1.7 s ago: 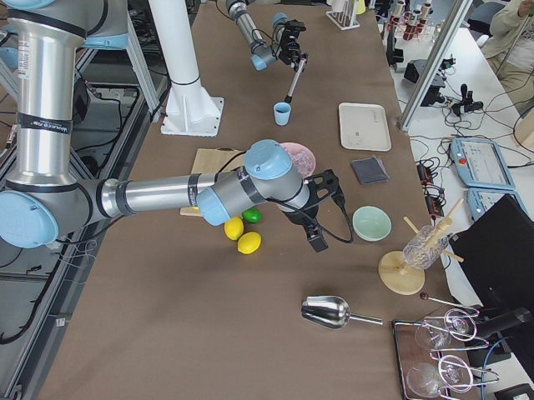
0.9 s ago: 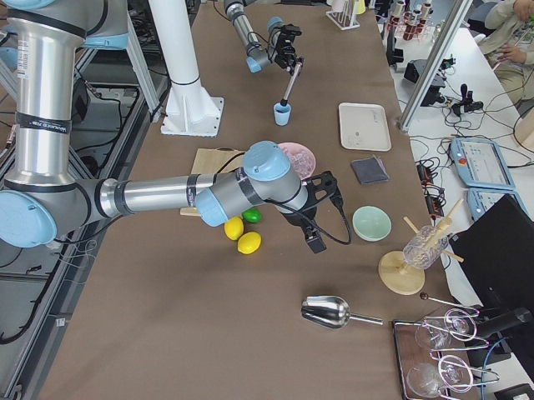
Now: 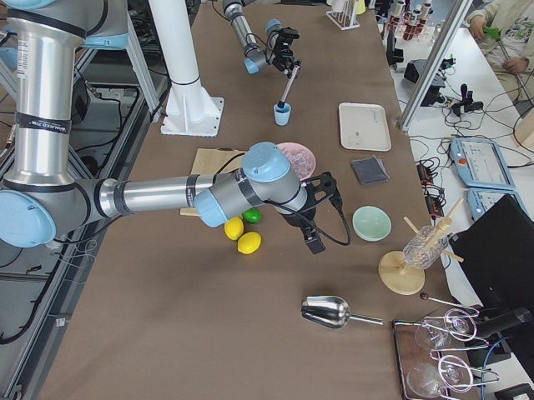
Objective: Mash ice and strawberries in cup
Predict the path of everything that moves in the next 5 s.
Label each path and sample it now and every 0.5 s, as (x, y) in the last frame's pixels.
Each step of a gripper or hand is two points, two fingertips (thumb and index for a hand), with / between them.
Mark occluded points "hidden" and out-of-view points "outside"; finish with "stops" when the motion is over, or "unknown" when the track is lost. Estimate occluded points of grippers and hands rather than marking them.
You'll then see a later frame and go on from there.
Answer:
metal muddler with black tip: (289, 87) (288, 88) (288, 90) (286, 92) (288, 90) (291, 88) (293, 87) (292, 90) (290, 93) (297, 84) (309, 70)
hand on the left: (485, 31)/(483, 38) (484, 37)/(481, 43) (484, 43)/(479, 48) stops
hand on the right: (506, 62)/(502, 68) (508, 66)/(504, 72) (509, 71)/(505, 76) (509, 71)/(504, 75) (508, 73)/(504, 78) (507, 75)/(505, 82) (507, 77)/(506, 84) stops
robot's left gripper: (295, 79)/(290, 79) (295, 81)/(289, 80) (294, 83)/(289, 82) (291, 86)/(286, 86) (294, 83)/(289, 83) (302, 77)/(296, 77) (299, 80)/(294, 80) (299, 83)/(293, 83) (298, 87)/(292, 86) (294, 84)/(289, 84) (308, 67)/(302, 66)

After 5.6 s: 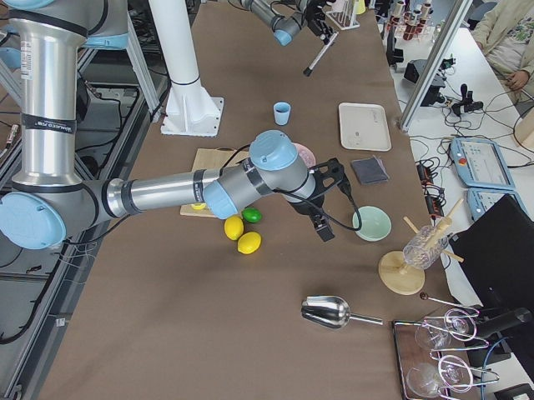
metal muddler with black tip: (321, 54) (328, 37) (334, 20) (323, 14) (315, 14) (305, 17) (299, 22) (298, 26) (296, 30) stops
robot's left gripper: (332, 47)/(328, 46) (348, 34)/(345, 33) (345, 19)/(345, 18) (333, 12)/(333, 13) (325, 13)/(325, 15) (314, 17)/(313, 19) (306, 26)/(305, 28) (304, 29)/(303, 31) (309, 24)/(307, 30) (317, 11)/(315, 18) (328, 0)/(326, 7)
robot's right gripper: (319, 209)/(331, 236) (331, 207)/(344, 233) (330, 204)/(344, 229) (328, 201)/(342, 226) (327, 199)/(341, 224) (325, 199)/(340, 223) (325, 196)/(340, 220) (326, 195)/(341, 218) (327, 194)/(342, 218) (325, 198)/(339, 221) (329, 201)/(342, 223)

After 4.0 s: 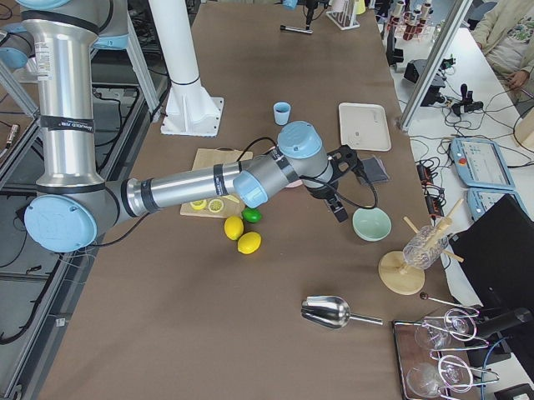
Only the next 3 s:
robot's left gripper: (309, 24)/(307, 30) (317, 11)/(315, 18) (328, 0)/(326, 7) outside outside outside/(333, 4) outside/(332, 6)
robot's right gripper: (327, 194)/(342, 218) (325, 198)/(339, 221) (329, 201)/(342, 223) (340, 203)/(353, 227) stops

